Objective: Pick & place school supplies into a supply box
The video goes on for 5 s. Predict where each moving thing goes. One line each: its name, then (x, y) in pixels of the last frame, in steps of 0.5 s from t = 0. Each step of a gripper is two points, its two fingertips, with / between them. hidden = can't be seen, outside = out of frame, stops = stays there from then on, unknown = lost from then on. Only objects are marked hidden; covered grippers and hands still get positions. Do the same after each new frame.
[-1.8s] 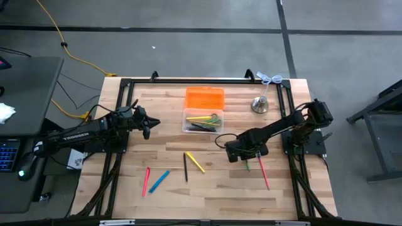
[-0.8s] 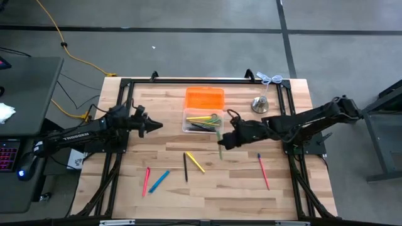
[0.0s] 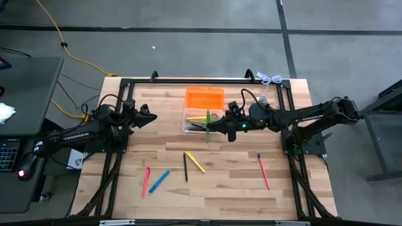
green pen: (208, 126) (204, 125) (199, 124) (194, 123) (187, 123) (183, 124) (183, 123) (183, 121) stops
robot's left gripper: (158, 117)/(156, 118) (157, 114)/(156, 116) (156, 113)/(155, 115) (167, 116)/(166, 118) (177, 115)/(174, 119) (182, 113)/(178, 119) (187, 115)/(183, 121) (188, 113)/(185, 118) (187, 114)/(186, 116) stops
robot's right gripper: (207, 125)/(207, 125) (206, 122)/(206, 122) (196, 123)/(196, 123) (195, 120)/(195, 120) (185, 123)/(185, 123) (183, 124)/(183, 124) (183, 123)/(183, 123) (183, 122)/(183, 122) stops

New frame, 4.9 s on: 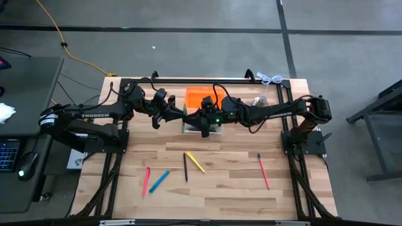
green pen: (184, 119) (184, 118) (183, 118) (180, 118) (177, 117) (177, 115) (180, 109) (187, 102) (191, 105) (193, 108) (195, 111)
robot's left gripper: (186, 114)/(186, 115) (186, 114)/(186, 114) (186, 115)/(186, 116) (184, 117)/(183, 118) (179, 114)/(178, 115) (179, 111)/(179, 112) (182, 106)/(182, 107) (189, 97)/(190, 98) (194, 101)/(195, 103) (197, 104)/(197, 105) (199, 108)/(199, 110)
robot's right gripper: (183, 121)/(183, 120) (183, 126)/(184, 123) (184, 126)/(184, 122) (187, 128)/(188, 124) (207, 134)/(209, 131) (227, 139)/(230, 135) (235, 138)/(237, 133) (235, 136)/(237, 131) (238, 129)/(240, 124) (244, 130)/(246, 126) (246, 131)/(248, 128)

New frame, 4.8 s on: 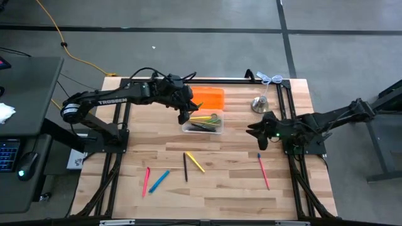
green pen: (194, 110) (197, 114) (198, 116) (199, 117) (200, 119) (200, 120) (198, 121) (198, 122) (198, 122) (200, 124) (202, 125)
robot's left gripper: (198, 107)/(198, 108) (200, 112)/(201, 114) (201, 116)/(201, 118) (201, 117)/(201, 119) (204, 117)/(204, 119) (202, 118)/(202, 119) (200, 120)/(200, 121) (201, 120)/(201, 121) (202, 119)/(202, 121) stops
robot's right gripper: (245, 131)/(247, 127) (247, 131)/(248, 128) (247, 129)/(248, 125) (247, 127)/(248, 123) (246, 127)/(247, 122) (249, 127)/(251, 122) (256, 123)/(257, 119) (260, 121)/(261, 117) stops

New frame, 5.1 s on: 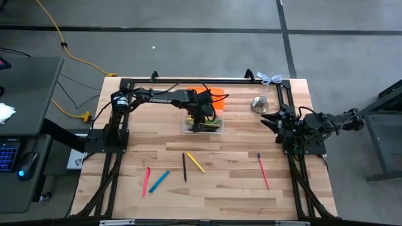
robot's left gripper: (205, 121)/(205, 123) (204, 119)/(204, 124) (204, 112)/(204, 117) (190, 113)/(190, 118) (177, 111)/(179, 117) (169, 120)/(172, 126) (165, 137)/(168, 143) (157, 154)/(160, 161) (151, 166)/(155, 172) (153, 171)/(158, 177) (155, 173)/(160, 178)

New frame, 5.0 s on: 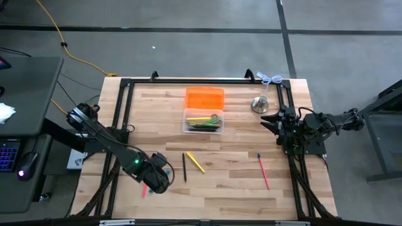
robot's left gripper: (155, 173)/(160, 178) (160, 174)/(165, 178) (160, 174)/(165, 179) (160, 177)/(165, 182) (158, 178)/(162, 182) (158, 179)/(162, 183) (159, 178)/(161, 180) (161, 178)/(162, 179) (162, 178)/(163, 178) stops

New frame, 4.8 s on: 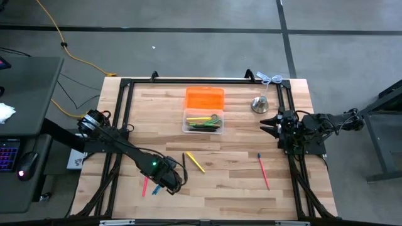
blue marker: (162, 183) (168, 182) (174, 182) (179, 179) (186, 168) (192, 158) (198, 152) (202, 147) (205, 142) (208, 134) (210, 129)
robot's left gripper: (164, 180)/(165, 181) (166, 180)/(167, 181) (176, 183)/(177, 184) (181, 177)/(182, 178) (187, 164)/(188, 166) (193, 154)/(194, 156) (201, 149)/(201, 151) (205, 144)/(206, 146) (208, 140)/(209, 141) (210, 133)/(210, 135) (213, 127)/(213, 128)
robot's right gripper: (259, 128)/(259, 123) (259, 128)/(259, 123) (259, 128)/(259, 123) (259, 128)/(259, 123) (259, 128)/(259, 123) (259, 128)/(259, 123) (259, 128)/(259, 124) (259, 129)/(259, 125) (258, 129)/(258, 126) (246, 131)/(247, 127) (239, 130)/(240, 126)

